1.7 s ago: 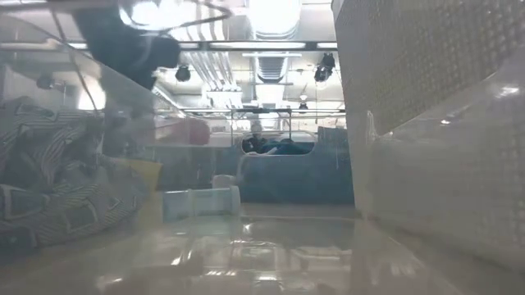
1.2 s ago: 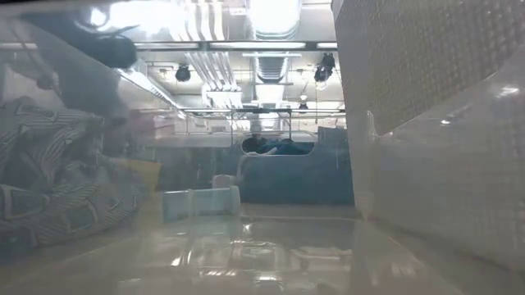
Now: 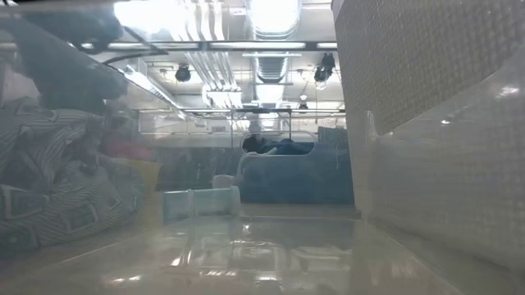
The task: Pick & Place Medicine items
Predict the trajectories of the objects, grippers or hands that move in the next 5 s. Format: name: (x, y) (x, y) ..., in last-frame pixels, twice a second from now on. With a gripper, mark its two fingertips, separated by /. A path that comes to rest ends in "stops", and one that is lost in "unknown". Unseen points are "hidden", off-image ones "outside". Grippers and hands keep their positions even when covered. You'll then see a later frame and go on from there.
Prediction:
robot's left gripper: (93, 161)/(103, 160) (97, 171)/(107, 170) (95, 171)/(109, 170) (99, 165)/(114, 163) (100, 157)/(115, 156) (107, 148)/(121, 147) (124, 133)/(136, 132) (112, 136)/(127, 134) (53, 130)/(71, 125) outside/(16, 132) outside

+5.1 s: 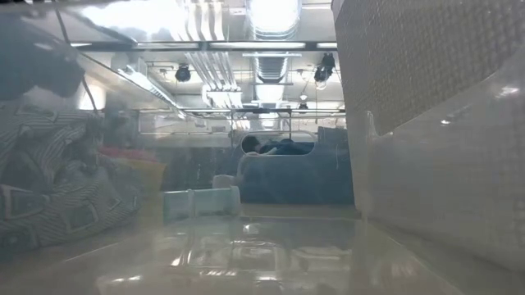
robot's left gripper: outside outside outside outside outside outside outside (30, 153)/(37, 147) (72, 129)/(79, 121) (101, 115)/(108, 108) (119, 114)/(128, 110)

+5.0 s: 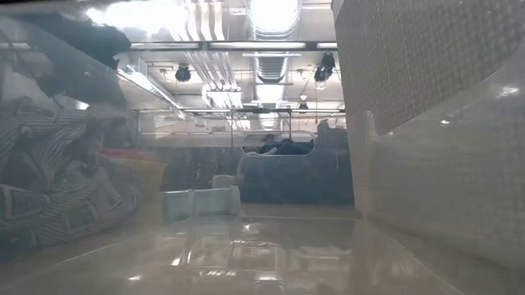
pink medicine packet: (122, 157) (122, 157) (122, 157) (122, 157) (125, 158) (127, 159) (129, 160) (129, 160) (129, 160) (133, 159) (134, 159)
robot's left gripper: (119, 114)/(128, 110) (120, 125)/(130, 122) (118, 141)/(128, 140) (114, 154)/(124, 155) (111, 164)/(120, 166) (108, 173)/(117, 175) (108, 174)/(118, 175) (108, 173)/(122, 176) (107, 173)/(124, 176) (111, 167)/(127, 169) (114, 157)/(130, 159)

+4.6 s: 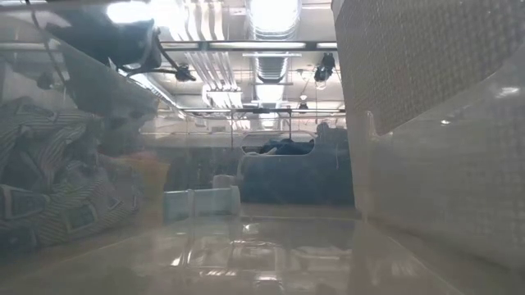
translucent blue pill bottle with white cap: (202, 204) (202, 204) (202, 204) (202, 204) (202, 204) (202, 204) (202, 204) (202, 204) (202, 204) (208, 203) (219, 201)
robot's left gripper: (112, 165)/(128, 167) (115, 155)/(132, 156) (145, 124)/(158, 124) (150, 111)/(160, 110) (158, 96)/(165, 90) (175, 91)/(179, 85) (183, 86)/(179, 67) (187, 121)/(183, 111) (192, 158)/(186, 153) (191, 162)/(185, 157) (188, 195)/(182, 199)

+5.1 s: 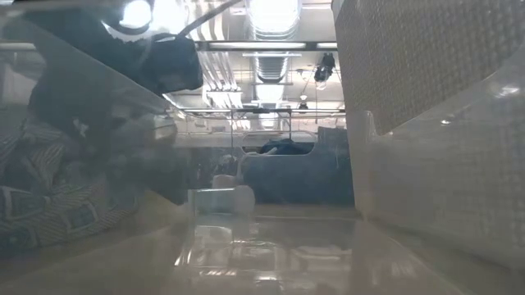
translucent blue pill bottle with white cap: (221, 201) (223, 201) (224, 201) (225, 201) (225, 201) (225, 201) (226, 201) (229, 196) (232, 182) (235, 169) (237, 134)
robot's left gripper: (188, 195)/(182, 199) (202, 182)/(188, 199) (212, 170)/(194, 187) (225, 173)/(205, 185) (225, 189)/(209, 196) (216, 204)/(200, 212) (216, 205)/(203, 210) (220, 201)/(212, 205) (220, 200)/(214, 203) (222, 185)/(217, 187) (229, 134)/(227, 132)

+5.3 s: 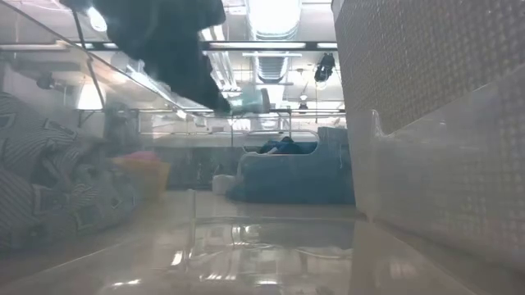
translucent blue pill bottle with white cap: (239, 104) (231, 43) (229, 29) (226, 14) (232, 30) (240, 70) (240, 105) (235, 136) (231, 166) (239, 178) (231, 182)
clear plastic bin: (262, 170) (262, 170) (262, 170) (262, 170) (262, 170) (261, 169) (237, 169) (224, 169) (217, 170) (217, 172) (208, 172)
robot's left gripper: (228, 111)/(226, 107) (217, 61)/(211, 52) (216, 51)/(209, 40) (205, 25)/(192, 8) (204, 64)/(185, 46) (214, 94)/(193, 77) (213, 130)/(190, 123) (207, 116)/(184, 108) (208, 165)/(188, 164) (217, 175)/(198, 175) (209, 179)/(191, 179)

